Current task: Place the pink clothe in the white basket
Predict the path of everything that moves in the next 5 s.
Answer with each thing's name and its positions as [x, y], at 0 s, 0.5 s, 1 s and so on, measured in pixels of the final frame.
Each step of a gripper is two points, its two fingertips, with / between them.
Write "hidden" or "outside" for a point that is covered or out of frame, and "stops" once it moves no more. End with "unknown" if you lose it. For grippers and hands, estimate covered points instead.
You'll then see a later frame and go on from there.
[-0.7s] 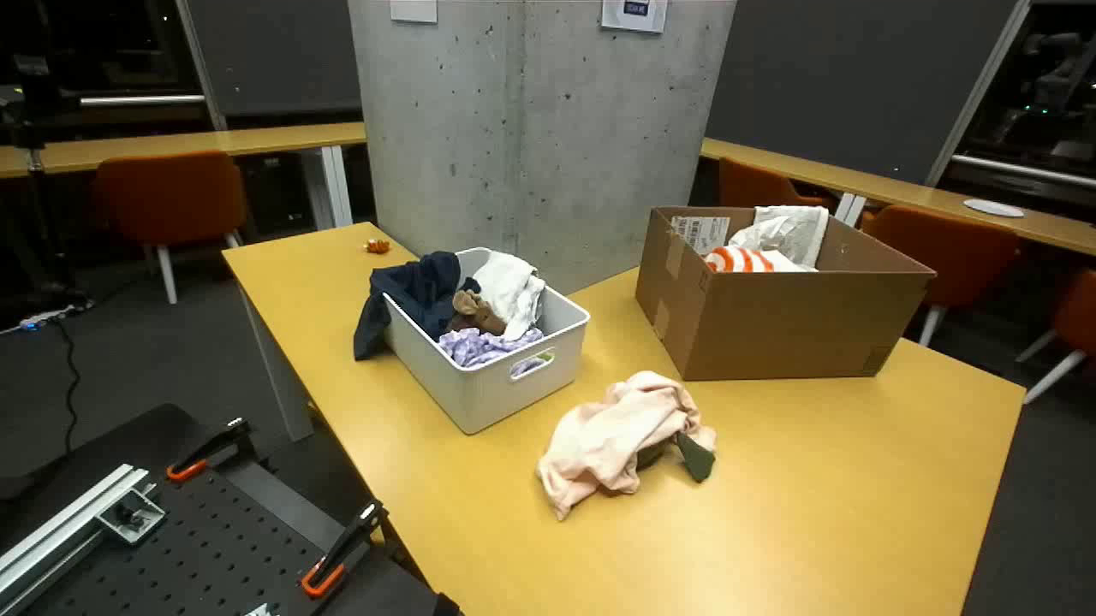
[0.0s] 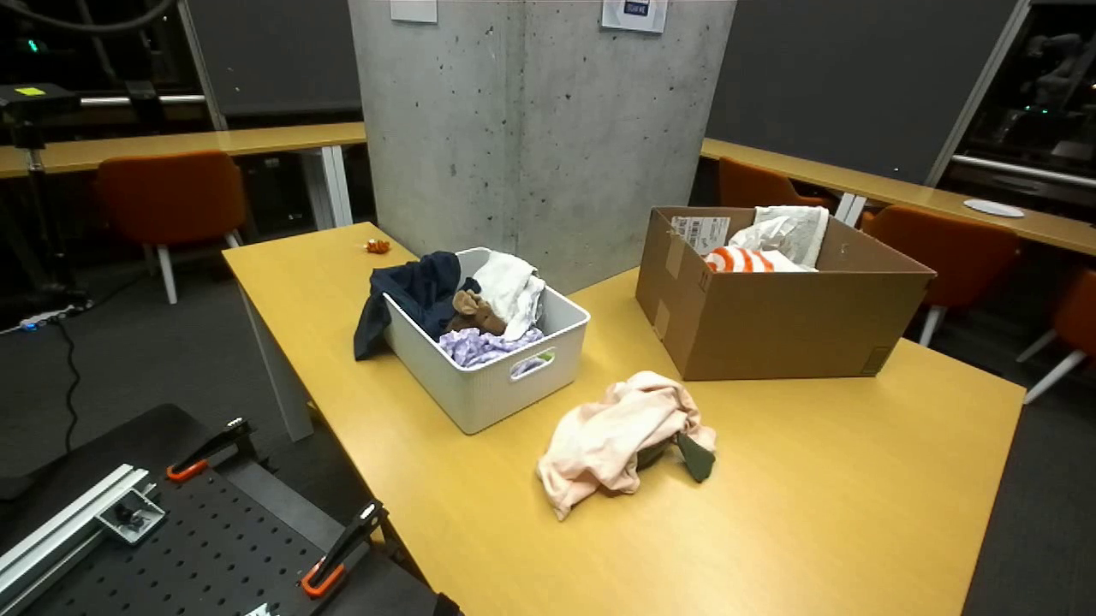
pink cloth: [620, 436] [620, 436] [620, 436] [620, 436] [620, 436] [620, 436] [620, 436] [620, 436] [619, 439] [627, 445] [645, 453]
gripper: [159, 126]/[156, 122] [378, 193]/[366, 172] [470, 291]/[464, 256] [542, 380]/[547, 334] [585, 399]/[591, 359] [583, 430]/[591, 393] [582, 443]/[590, 408] [588, 435]/[595, 399] [596, 454]/[601, 418] [610, 452]/[613, 433] [636, 438]/[636, 437]

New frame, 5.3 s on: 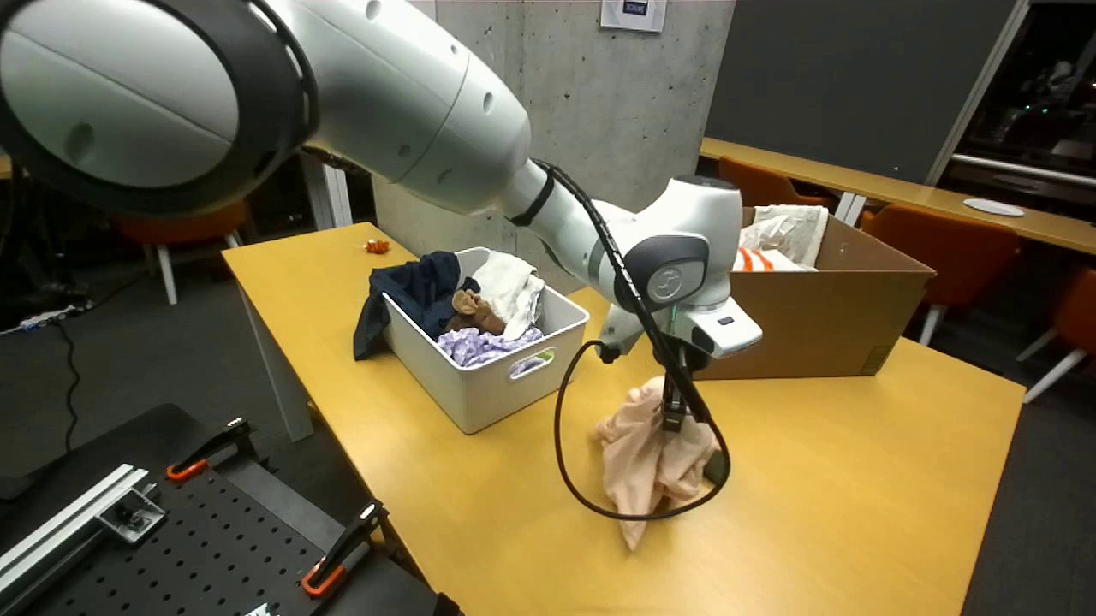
pink cloth: [654, 457] [698, 420] [726, 382] [699, 332] [639, 287] [566, 265] [514, 277] [509, 311] [505, 322] stops
gripper: [669, 431]/[669, 429] [726, 379]/[726, 378] [746, 324]/[745, 323] [713, 267]/[712, 266] [649, 228]/[649, 226] [561, 195]/[561, 194] [490, 216]/[488, 213] [506, 232]/[494, 217] [557, 265]/[540, 237] [599, 346]/[584, 311] [612, 412]/[601, 374]

